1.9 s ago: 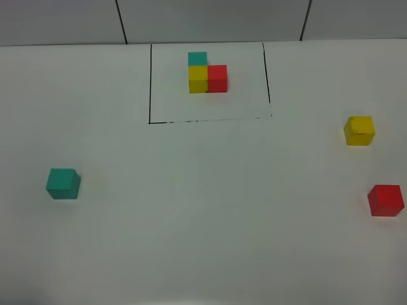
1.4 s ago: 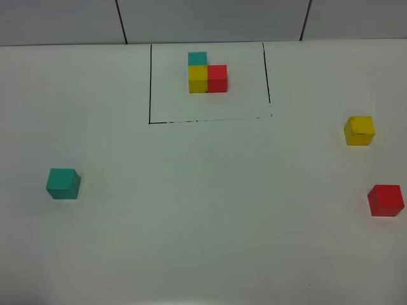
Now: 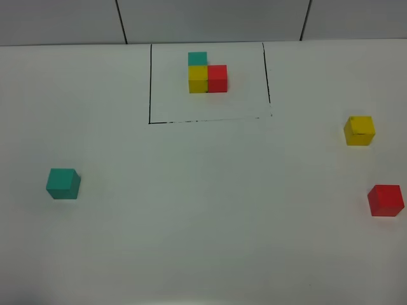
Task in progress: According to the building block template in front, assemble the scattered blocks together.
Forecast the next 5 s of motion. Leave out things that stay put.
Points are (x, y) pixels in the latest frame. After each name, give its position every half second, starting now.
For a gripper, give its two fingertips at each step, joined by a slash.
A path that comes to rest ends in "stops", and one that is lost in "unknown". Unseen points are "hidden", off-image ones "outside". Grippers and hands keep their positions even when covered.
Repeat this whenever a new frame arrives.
teal block: (64, 184) (64, 184) (64, 184) (64, 184) (64, 184) (64, 184) (64, 184) (64, 184) (64, 184) (62, 172) (60, 158)
left gripper: outside outside outside (56, 170)/(18, 168) (67, 170)/(28, 169) (67, 177)/(29, 177) (70, 180)/(32, 180) (75, 186)/(33, 187) (79, 194)/(36, 194) (74, 183)/(40, 181) (69, 169)/(40, 164)

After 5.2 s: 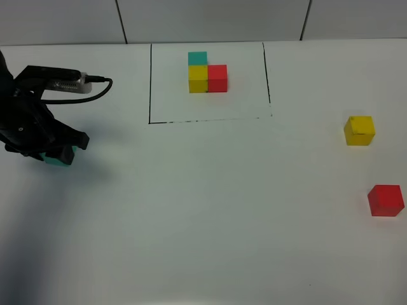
teal block: (59, 152) (104, 131) (151, 126) (176, 120) (188, 130) (197, 133) (203, 134) (203, 145) (204, 150) (204, 155) (204, 155)
left gripper: (67, 163)/(40, 157) (111, 144)/(91, 132) (158, 140)/(140, 127) (176, 136)/(168, 116) (184, 149)/(181, 122) (189, 154)/(189, 126) (192, 155)/(195, 126) (194, 165)/(196, 136) (195, 169)/(198, 141) (196, 174)/(198, 146) (196, 174)/(198, 146)

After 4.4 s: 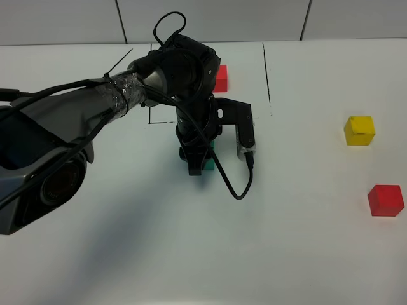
left gripper: (196, 174)/(198, 146) (196, 174)/(198, 146) (196, 175)/(198, 146) (199, 159)/(206, 137) (194, 132)/(200, 120) (151, 99)/(135, 93) (77, 108)/(61, 109) (28, 136)/(11, 146) outside outside outside

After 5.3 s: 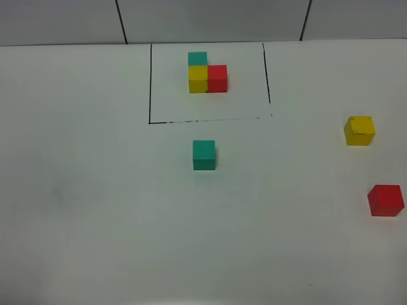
right gripper: outside outside outside outside outside outside outside (370, 139)/(396, 138) (352, 117)/(400, 112) (343, 129)/(390, 126) (337, 135)/(382, 131)

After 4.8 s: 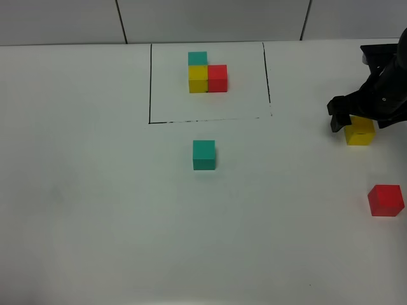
yellow block: (359, 130) (360, 130) (365, 131) (341, 138) (278, 166) (226, 179) (212, 181) (207, 183) (204, 182) stops
right gripper: (335, 131)/(381, 127) (340, 143)/(385, 139) (350, 144)/(381, 141) (326, 151)/(354, 148) (262, 180)/(292, 177) (210, 193)/(239, 191) (197, 195)/(225, 193) (192, 196)/(220, 195) (189, 196)/(217, 195) (189, 194)/(217, 194) (188, 193)/(216, 193)

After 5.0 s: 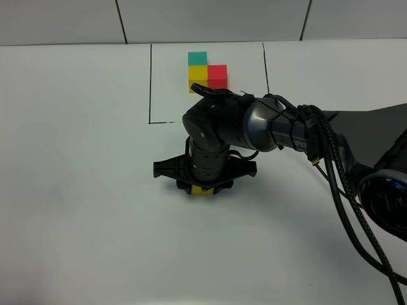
right gripper: (188, 193)/(216, 193) (189, 192)/(216, 192) (190, 191)/(218, 190) (190, 190)/(217, 190) (190, 189)/(217, 189) (190, 188)/(217, 188) (189, 188)/(217, 188) (177, 185)/(225, 184) (194, 177)/(250, 172) (219, 168)/(279, 158) (234, 163)/(296, 150)

